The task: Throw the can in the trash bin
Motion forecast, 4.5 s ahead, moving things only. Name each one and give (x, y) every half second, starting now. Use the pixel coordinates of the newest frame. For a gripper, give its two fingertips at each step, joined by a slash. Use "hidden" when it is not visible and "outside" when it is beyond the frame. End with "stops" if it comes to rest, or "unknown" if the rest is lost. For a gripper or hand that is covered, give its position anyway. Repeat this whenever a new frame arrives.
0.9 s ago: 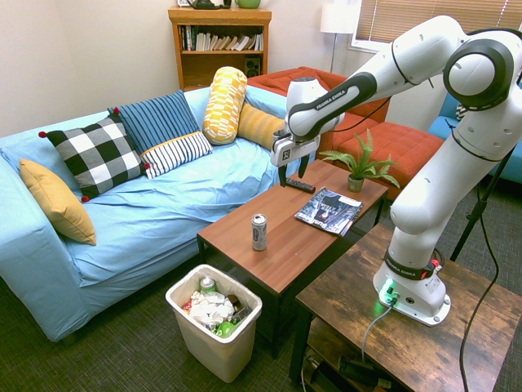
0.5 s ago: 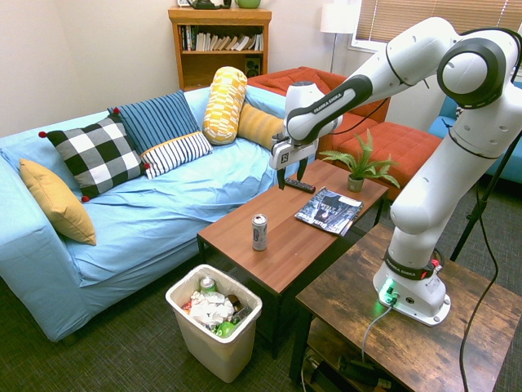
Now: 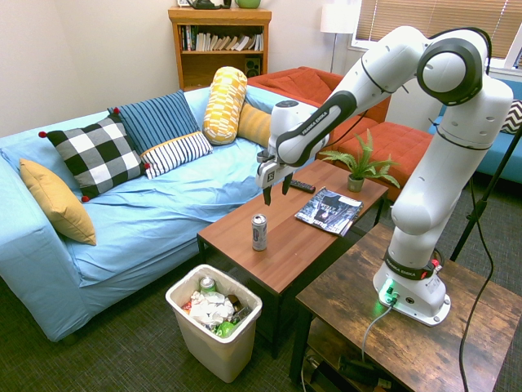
silver drink can: (259, 233) (259, 233) (259, 233) (259, 233) (260, 233) (260, 226) (251, 218) (233, 227) (216, 258) (211, 287)
robot gripper: (268, 204)/(284, 194) (258, 216)/(275, 204) (256, 226)/(273, 214) (255, 232)/(270, 220) (254, 231)/(268, 222) (254, 225)/(266, 217) (245, 217)/(256, 209) (227, 227)/(238, 218) (209, 258)/(220, 248) (202, 274)/(216, 261)

